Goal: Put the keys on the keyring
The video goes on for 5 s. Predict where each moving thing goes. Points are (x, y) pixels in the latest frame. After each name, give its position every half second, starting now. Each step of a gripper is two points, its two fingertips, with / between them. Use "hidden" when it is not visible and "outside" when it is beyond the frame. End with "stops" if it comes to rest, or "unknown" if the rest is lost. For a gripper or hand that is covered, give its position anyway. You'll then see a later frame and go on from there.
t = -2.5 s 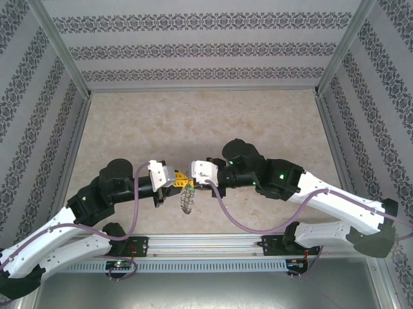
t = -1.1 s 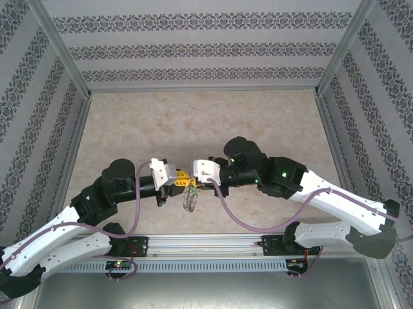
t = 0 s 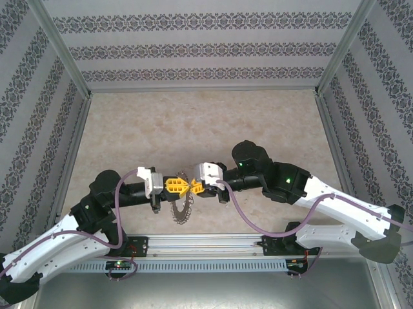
metal disc with keyrings: (182, 198) (186, 198) (186, 198) (189, 197) (190, 198) (194, 191) (193, 195) (189, 193) (188, 195) (192, 198) (192, 196)
robot's left gripper: (190, 186)/(190, 187) (190, 187)/(190, 188) (191, 187)/(191, 188) (191, 187)/(191, 188) (190, 187)/(190, 188) (189, 177)/(190, 183) (192, 180)/(192, 185) (190, 184)/(190, 185) stops

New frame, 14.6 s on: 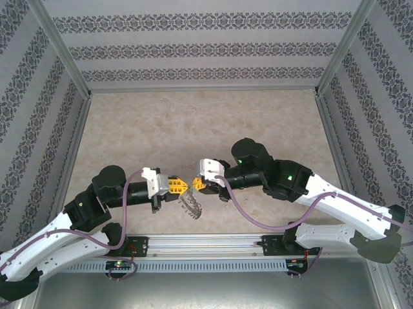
metal disc with keyrings: (187, 198) (189, 198) (188, 198) (183, 197) (182, 198) (185, 199) (189, 195) (193, 193) (197, 193) (194, 172) (189, 147)
key with green tag: (191, 189) (189, 191) (191, 193) (189, 195) (188, 191) (191, 188) (193, 187) (196, 184) (200, 178) (198, 161) (195, 141)
robot's left gripper: (188, 187)/(188, 188) (187, 188)/(187, 189) (186, 188)/(186, 189) (185, 187)/(185, 188) (185, 187)/(185, 188) (185, 187)/(185, 188) (188, 186)/(188, 186) (191, 186)/(191, 186) (193, 184)/(194, 188) (176, 170)/(185, 182) (171, 168)/(181, 179)
robot's right gripper: (194, 186)/(194, 186) (191, 188)/(191, 187) (194, 193)/(194, 182) (192, 200)/(192, 184) (188, 196)/(188, 189) (188, 192)/(188, 192) (191, 189)/(191, 189) (195, 188)/(195, 187) (199, 186)/(199, 185) (202, 151)/(202, 151) (189, 128)/(190, 127)

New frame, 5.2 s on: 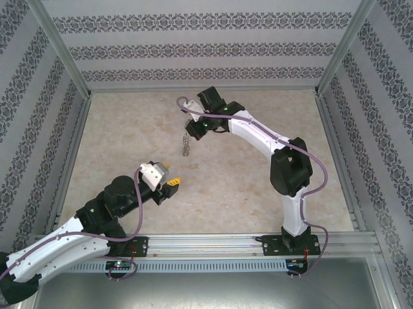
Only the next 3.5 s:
metal disc with keyrings: (187, 137) (194, 145) (200, 152) stops
key with green tag: (194, 133) (204, 153) (212, 170) stops
robot's left gripper: (170, 167)/(180, 178) (170, 167)/(180, 178) (172, 168)/(182, 179) (167, 158)/(187, 175) (134, 144)/(159, 145) (111, 144)/(135, 140) (118, 149)/(140, 147) (118, 146)/(140, 144)
robot's right gripper: (189, 131)/(189, 130) (202, 152)/(203, 151) (208, 169)/(208, 169) (215, 161)/(228, 154) (262, 143)/(286, 142) (265, 149)/(286, 148) (266, 140)/(287, 140) (266, 140)/(288, 140)

